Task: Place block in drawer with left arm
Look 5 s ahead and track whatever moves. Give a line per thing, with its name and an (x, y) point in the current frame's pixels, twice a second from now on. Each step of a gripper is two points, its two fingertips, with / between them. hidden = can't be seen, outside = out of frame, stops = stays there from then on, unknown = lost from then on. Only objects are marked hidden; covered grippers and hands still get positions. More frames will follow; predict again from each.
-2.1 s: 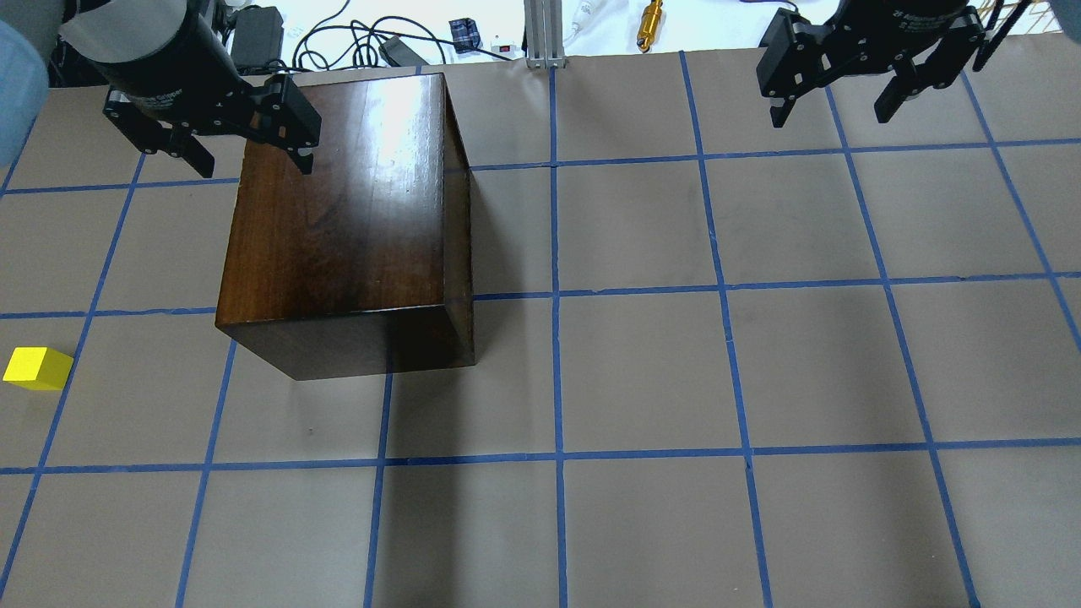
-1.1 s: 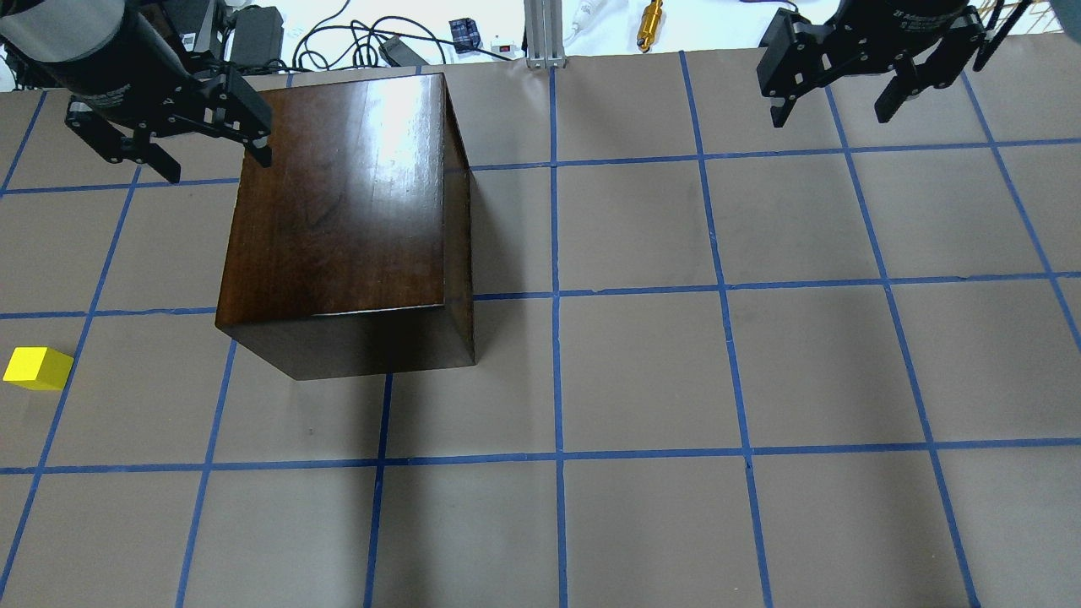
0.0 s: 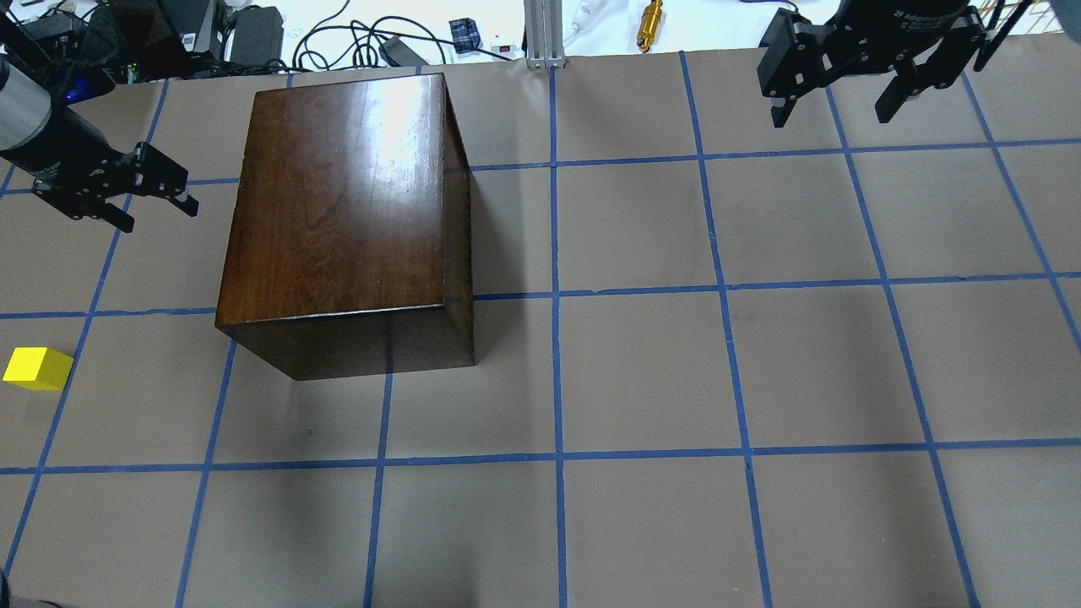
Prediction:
left gripper: (130, 230)/(194, 213) (150, 231)/(211, 215) (168, 233)/(224, 216) (186, 235)/(235, 216) (192, 235)/(239, 215) (195, 237)/(242, 216) (196, 238)/(242, 217) (198, 239)/(243, 217) (198, 240)/(242, 218) (188, 240)/(234, 218) (172, 242)/(221, 218)

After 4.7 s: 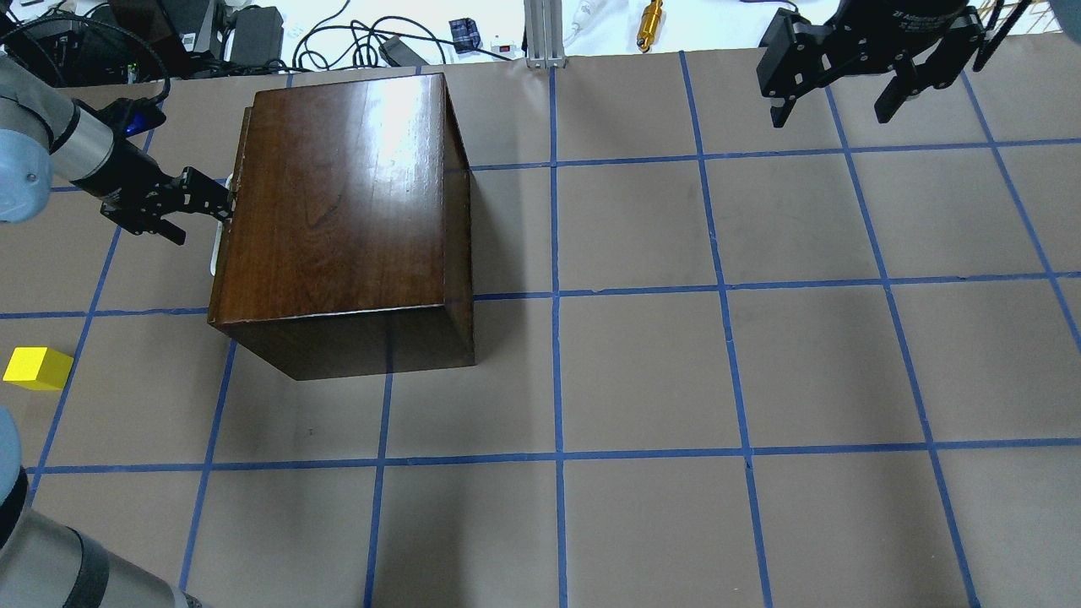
wooden drawer: (302, 228) (288, 229) (274, 231) (247, 234) (230, 236) (218, 238) stops
left gripper: (182, 240)/(230, 218) (165, 244)/(215, 218) (152, 247)/(203, 220) (125, 254)/(175, 223) (108, 258)/(155, 226) (95, 261)/(142, 228) (93, 262)/(140, 228) (94, 258)/(142, 226) outside outside outside

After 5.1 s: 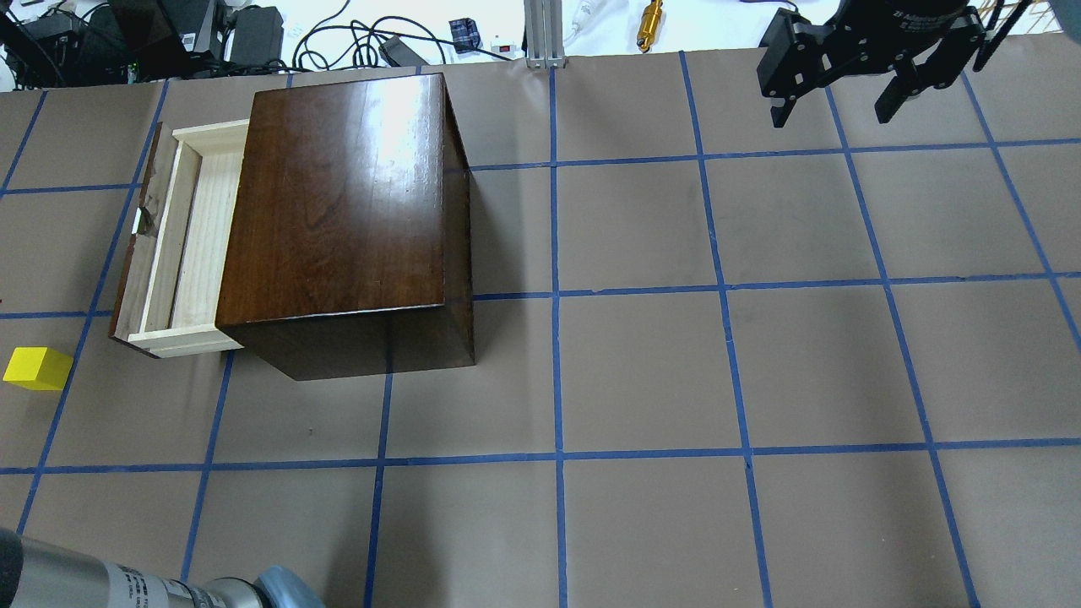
left gripper: outside outside outside outside (6, 390)/(23, 325) (15, 397)/(33, 334) (24, 400)/(41, 338) (32, 401)/(48, 340) (39, 402)/(54, 343) (46, 393)/(42, 346) (49, 388)/(44, 343)

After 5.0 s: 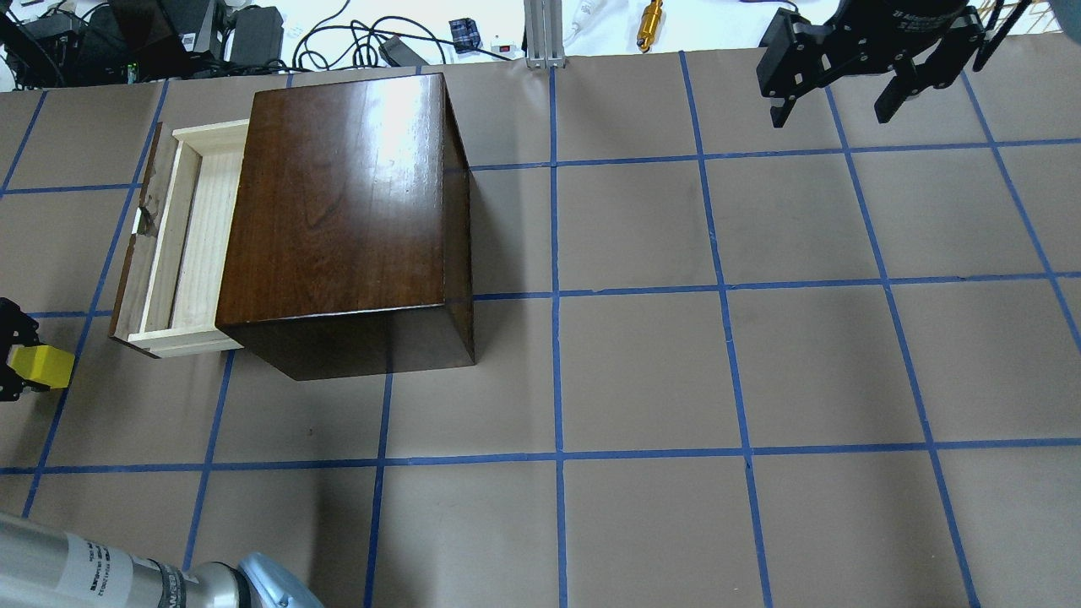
yellow block: (41, 367) (35, 362) (2, 341) (2, 296) (34, 197) (105, 182) (176, 199) (187, 214) (195, 223) (202, 230) (204, 233)
left gripper: (49, 388)/(44, 343) (42, 385)/(38, 340) (5, 365)/(2, 317) outside (36, 225)/(26, 166) (108, 210)/(98, 152) (176, 226)/(172, 172) (189, 238)/(184, 187) (195, 244)/(193, 195) (200, 249)/(201, 203) (196, 242)/(199, 190)

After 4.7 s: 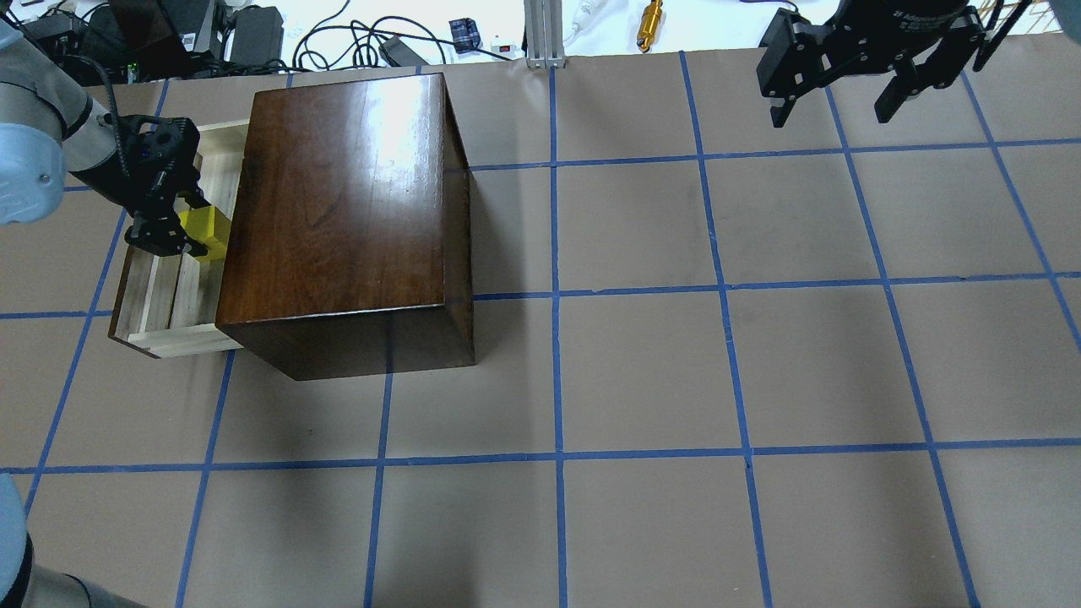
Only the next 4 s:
left gripper: (203, 252)/(204, 206) (192, 235)/(196, 177) (189, 218)/(200, 168) (207, 204)/(234, 200) (237, 199)/(252, 206) (231, 193)/(282, 193) (226, 186)/(312, 181) stops

